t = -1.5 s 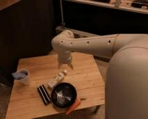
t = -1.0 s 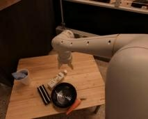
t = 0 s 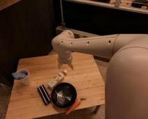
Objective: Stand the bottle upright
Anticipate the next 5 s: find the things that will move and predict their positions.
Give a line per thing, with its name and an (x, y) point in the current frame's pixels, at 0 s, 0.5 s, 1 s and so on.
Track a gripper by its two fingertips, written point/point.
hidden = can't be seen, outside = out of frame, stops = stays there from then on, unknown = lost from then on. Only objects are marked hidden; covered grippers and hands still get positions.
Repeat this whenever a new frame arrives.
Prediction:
robot's right gripper: (59, 67)/(73, 67) (59, 67)/(73, 67) (60, 66)/(74, 67) (64, 60)/(76, 66) (64, 60)/(75, 67) (61, 60)/(72, 66) (61, 64)/(71, 70) (60, 66)/(70, 72) (60, 66)/(70, 72) (60, 67)/(69, 73) (60, 69)/(69, 74)

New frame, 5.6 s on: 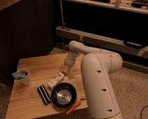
small bottle with white label: (57, 80) (57, 80) (57, 80) (57, 81) (57, 82) (57, 81) (57, 79) (57, 78) (57, 76) (58, 74) (58, 72)
robot's right gripper: (60, 70)/(69, 75) (59, 71)/(67, 75) (59, 72)/(65, 75) (60, 72)/(65, 75) (60, 72)/(65, 74) (59, 69)/(65, 71) (58, 67)/(64, 69) (58, 65)/(64, 67) (57, 63)/(64, 65) (57, 61)/(64, 63) (58, 60)/(64, 61)

